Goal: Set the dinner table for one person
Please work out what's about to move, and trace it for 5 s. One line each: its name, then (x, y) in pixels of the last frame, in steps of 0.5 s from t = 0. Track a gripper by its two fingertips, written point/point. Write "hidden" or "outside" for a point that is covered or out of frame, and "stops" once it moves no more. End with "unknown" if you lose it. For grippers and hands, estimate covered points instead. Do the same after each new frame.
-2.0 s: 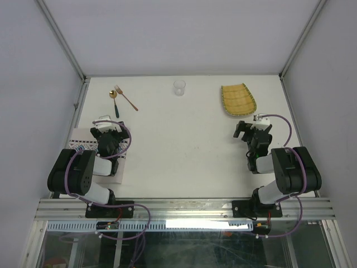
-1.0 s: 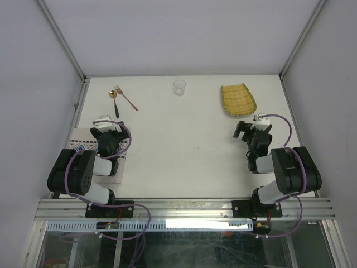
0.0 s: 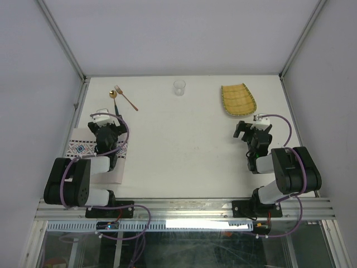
beige patterned placemat: (95, 156) (95, 156) (95, 156) (95, 156) (95, 156) (95, 156) (95, 156) (94, 157) (97, 155) (130, 143) (155, 136)
robot's left gripper: (101, 124)/(120, 119) (105, 120)/(122, 113) (108, 127)/(124, 118) (118, 130)/(133, 122) (123, 137)/(140, 136) (113, 140)/(130, 139) (113, 141)/(129, 141) (119, 142)/(124, 142) (126, 142)/(126, 142) (162, 134)/(163, 134) (185, 132)/(187, 132)
robot's right gripper: (238, 124)/(256, 126) (238, 119)/(256, 122) (232, 109)/(252, 109) (227, 113)/(246, 112) (225, 114)/(244, 112) (225, 115)/(244, 113) (226, 114)/(245, 113) (226, 115)/(244, 114) (225, 117)/(244, 115) (225, 117)/(243, 115) (227, 117)/(247, 114)

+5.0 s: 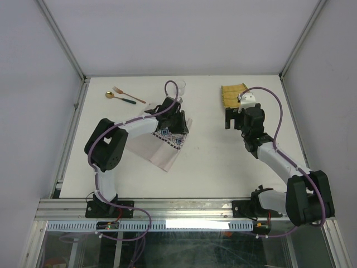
robot's left gripper: (185, 132)/(188, 132) (175, 125)/(192, 123) (142, 126)/(161, 123) (125, 135)/(144, 131) (119, 139)/(137, 134) (122, 139)/(139, 132) (101, 131)/(115, 117) (91, 135)/(103, 119) (89, 137)/(100, 122) (90, 140)/(101, 125) (91, 141)/(102, 127)
robot's right gripper: (227, 117)/(247, 114) (227, 116)/(246, 113) (212, 116)/(230, 112) (194, 118)/(209, 113) (187, 123)/(202, 117) (176, 140)/(189, 131) (171, 149)/(184, 136) (161, 177)/(168, 160) (163, 167)/(169, 151) (162, 164)/(167, 149) (162, 168)/(166, 153)

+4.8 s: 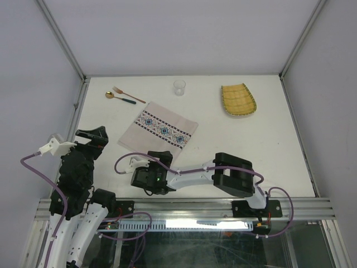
beige patterned placemat: (158, 136) (158, 136) (158, 136) (158, 136) (158, 135) (158, 134) (158, 132) (158, 130) (160, 128) (161, 126) (162, 126)
robot's left gripper: (91, 141)/(102, 126) (90, 142)/(101, 128) (90, 142)/(101, 128) (89, 144)/(100, 129) (89, 145)/(100, 130) (74, 146)/(84, 131) (68, 148)/(78, 133) stops
robot's right gripper: (163, 167)/(168, 152) (163, 168)/(167, 153) (164, 167)/(167, 153) (164, 166)/(167, 152) (163, 163)/(165, 150) (156, 158)/(159, 146) (149, 150)/(157, 140) (147, 148)/(156, 138) (151, 145)/(160, 135) (154, 143)/(162, 133) (155, 142)/(163, 130)

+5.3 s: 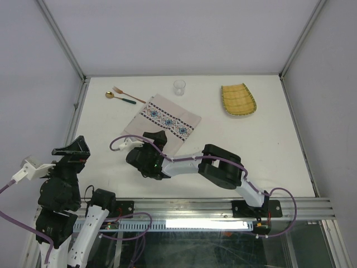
beige patterned placemat: (162, 126) (163, 125) (164, 124) (165, 123) (166, 122) (168, 121) (168, 121) (168, 121) (170, 123) (173, 125) (175, 127)
robot's left gripper: (70, 151)/(81, 136) (71, 152)/(81, 136) (78, 151)/(89, 136) (89, 153)/(99, 138) (99, 156)/(106, 140) (112, 159)/(116, 143) (117, 155)/(120, 139) (123, 148)/(125, 134) (125, 135)/(128, 124) (131, 137)/(136, 126) (142, 133)/(147, 123)
robot's right gripper: (156, 142)/(163, 130) (159, 137)/(161, 132) (160, 135)/(160, 135) (161, 134)/(161, 134) (164, 129)/(164, 129) (167, 126)/(167, 126) (172, 127)/(172, 127) (177, 128)/(177, 128) (180, 131)/(180, 131) (186, 137)/(186, 137) (191, 141)/(191, 141)

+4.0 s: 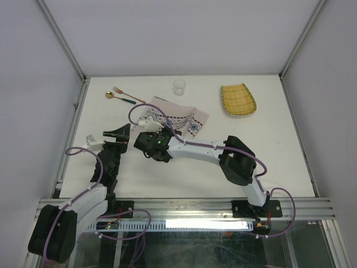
beige patterned placemat: (170, 123) (173, 125) (175, 127) (178, 129) (178, 130) (179, 131) (179, 132) (179, 134) stops
robot's left gripper: (125, 135)/(128, 124) (131, 137)/(136, 126) (142, 133)/(147, 123) (143, 127)/(148, 118) (142, 131)/(149, 120) (143, 131)/(147, 120) (142, 131)/(147, 120) (142, 131)/(147, 120) (140, 134)/(145, 123) (120, 121)/(124, 114) (103, 130)/(112, 119)
robot's right gripper: (180, 131)/(180, 131) (186, 137)/(186, 137) (191, 141)/(191, 141) (194, 142)/(194, 142) (194, 144)/(194, 144) (199, 148)/(199, 148) (202, 155)/(208, 153) (193, 151)/(213, 146) (180, 151)/(198, 143) (163, 150)/(179, 140) (155, 151)/(168, 140)

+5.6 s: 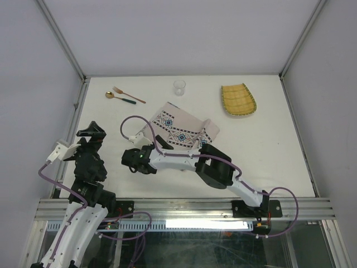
robot's left gripper: (82, 138)/(92, 122) (79, 141)/(89, 124) (78, 141)/(88, 124) (79, 141)/(88, 124) (78, 141)/(88, 124) (79, 140)/(89, 124) (85, 137)/(95, 122) (89, 135)/(99, 120) (79, 135)/(90, 119) (74, 137)/(84, 119) (73, 137)/(83, 120)
robot's right gripper: (159, 157)/(172, 147) (160, 161)/(172, 151) (166, 162)/(173, 156) (171, 162)/(173, 160) (173, 162)/(173, 162) (176, 159)/(176, 159) (177, 139)/(177, 139) (180, 143)/(186, 139) (170, 155)/(176, 150) (161, 163)/(167, 157) (165, 162)/(171, 156)

